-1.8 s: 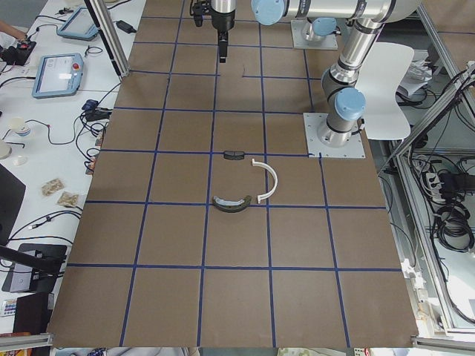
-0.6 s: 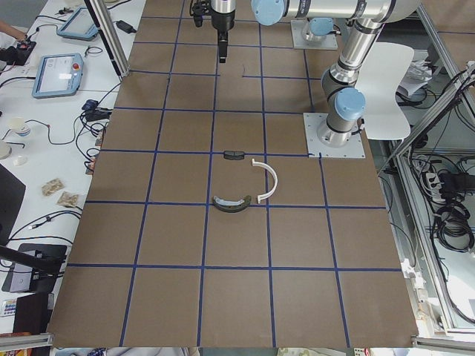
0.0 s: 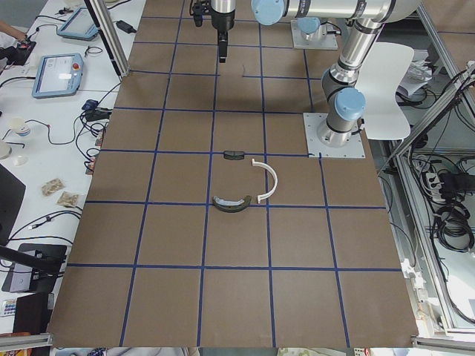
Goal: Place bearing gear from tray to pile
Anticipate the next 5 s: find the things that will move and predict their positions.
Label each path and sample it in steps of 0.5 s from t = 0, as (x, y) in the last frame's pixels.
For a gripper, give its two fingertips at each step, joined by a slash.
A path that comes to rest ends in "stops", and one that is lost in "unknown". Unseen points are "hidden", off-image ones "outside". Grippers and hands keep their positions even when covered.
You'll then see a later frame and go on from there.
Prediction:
robot's right gripper: outside outside outside outside outside outside outside outside outside (203, 30)/(203, 28) (211, 64)/(212, 61)

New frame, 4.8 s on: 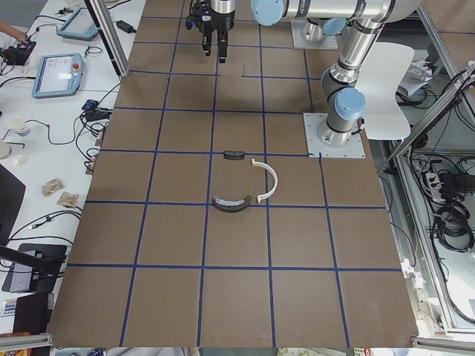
small black bearing gear: (208, 55) (211, 67) (214, 75) (214, 75) (214, 75) hidden hidden hidden hidden (214, 75) (211, 76)
robot's left gripper: (222, 63)/(222, 47) (222, 63)/(222, 47) (220, 65)/(220, 48) (210, 64)/(210, 47) (207, 68)/(208, 54) (207, 75)/(208, 62) (211, 78)/(211, 66) (215, 81)/(216, 70) (213, 79)/(214, 71) stops
robot's right gripper: (209, 55)/(209, 52) (214, 73)/(215, 70) (203, 54)/(207, 44) (201, 6)/outside outside outside outside outside outside outside outside

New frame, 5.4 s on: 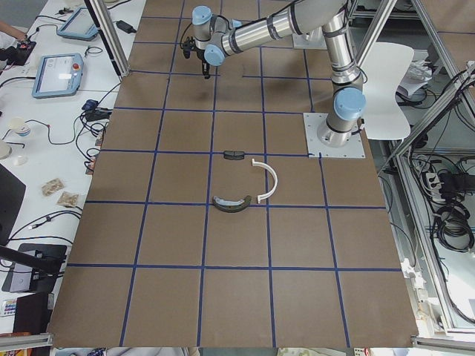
small black bearing gear: (206, 77) (214, 121) (222, 163) (228, 174) (232, 180) stops
small black bearing gear: hidden hidden (216, 57) (217, 68) (218, 74) hidden (218, 74) stops
robot's left gripper: (207, 80)/(207, 77) (208, 117)/(208, 113) (223, 166)/(224, 161) (231, 176)/(231, 171) (225, 176)/(226, 162) (211, 141)/(213, 126) (210, 97)/(210, 84) (215, 80)/(213, 69) (218, 77)/(217, 66) (220, 78)/(219, 70) (220, 79)/(219, 72)
robot's right gripper: outside (212, 17)/(213, 15) (218, 61)/(219, 59) (217, 74)/(219, 70) (208, 43)/(212, 33) outside outside stops

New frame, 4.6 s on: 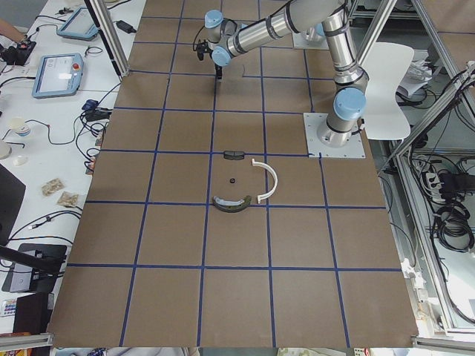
small black bearing gear: (218, 74) (218, 74) (217, 74) (213, 74) (215, 93) (221, 123) (226, 153) (234, 169) stops
robot's left gripper: (220, 78)/(219, 70) (220, 79)/(219, 72) (219, 77)/(219, 74) (213, 75)/(213, 72) (213, 102)/(213, 98) (221, 137)/(221, 133) (229, 161)/(230, 157) (239, 174)/(239, 170) (237, 175)/(237, 169) (222, 168)/(224, 155) (207, 122)/(211, 107)

